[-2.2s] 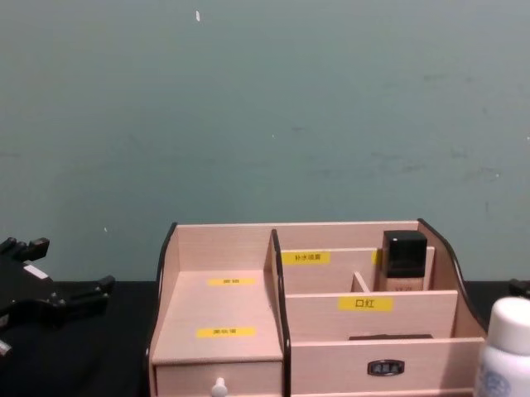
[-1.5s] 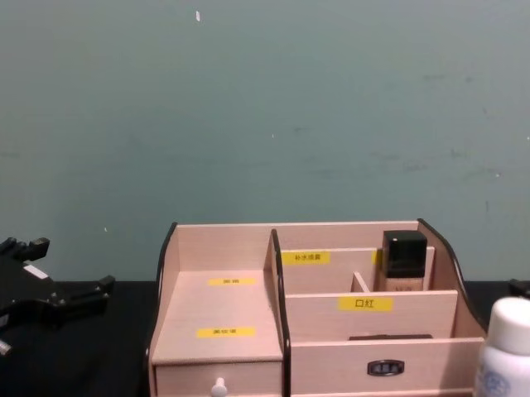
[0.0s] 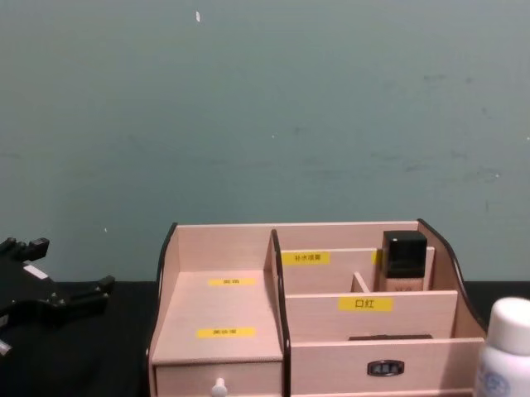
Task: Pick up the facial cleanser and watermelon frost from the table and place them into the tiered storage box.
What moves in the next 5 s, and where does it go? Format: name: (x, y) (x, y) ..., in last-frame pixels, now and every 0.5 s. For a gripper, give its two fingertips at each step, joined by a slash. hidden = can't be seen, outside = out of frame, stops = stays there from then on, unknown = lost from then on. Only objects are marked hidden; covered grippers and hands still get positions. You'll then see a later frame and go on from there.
white spray bottle: (502, 394) (502, 394) (502, 394) (502, 394) (502, 394) (502, 394) (502, 394) (502, 394) (502, 394) (503, 393) (500, 358)
right gripper: outside outside outside outside (503, 395)/(528, 351) (485, 392)/(528, 346) (472, 389)/(528, 344) (471, 389)/(527, 347) (475, 383)/(514, 357) (477, 380)/(514, 355) (473, 340)/(511, 316)

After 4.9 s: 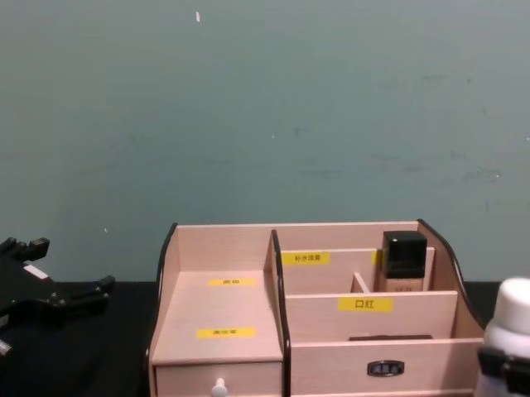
white spray bottle: (506, 377) (476, 281) (409, 220) (369, 201) (352, 204) (335, 207) (330, 234) (325, 252) (323, 256) (320, 259) (319, 261)
right gripper: (480, 360)/(518, 335) (444, 263)/(484, 238) (376, 202)/(417, 178) (336, 182)/(377, 160) (320, 185)/(359, 165) (304, 189)/(341, 170) (301, 219)/(338, 198) (299, 240)/(337, 215) (296, 246)/(342, 216) (294, 253)/(346, 217) (309, 234)/(364, 194)

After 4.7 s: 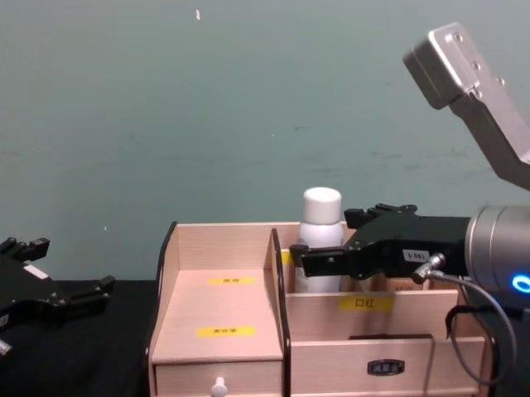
right gripper: (293, 256)/(348, 218) (320, 219)/(375, 179) outside outside outside outside outside outside outside outside outside

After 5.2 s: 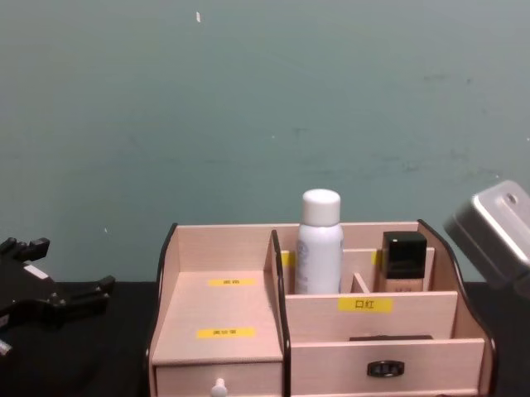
clear jar with blue lid: hidden hidden hidden (297, 347) (269, 318) (242, 290) (234, 285) (233, 287) (235, 292) stops
right gripper: outside outside outside (267, 342)/(327, 300) (238, 313)/(298, 276) (210, 284)/(268, 253) (202, 278)/(260, 249) (200, 280)/(257, 251) (201, 286)/(262, 254) (208, 277)/(282, 236) (271, 213)/(349, 170)

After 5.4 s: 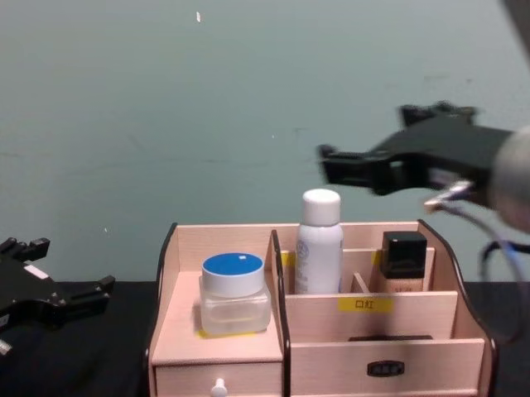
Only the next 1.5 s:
right gripper: (322, 162)/(402, 117) (453, 190)/(509, 150) (486, 240)/(528, 201) (495, 296)/(528, 255)

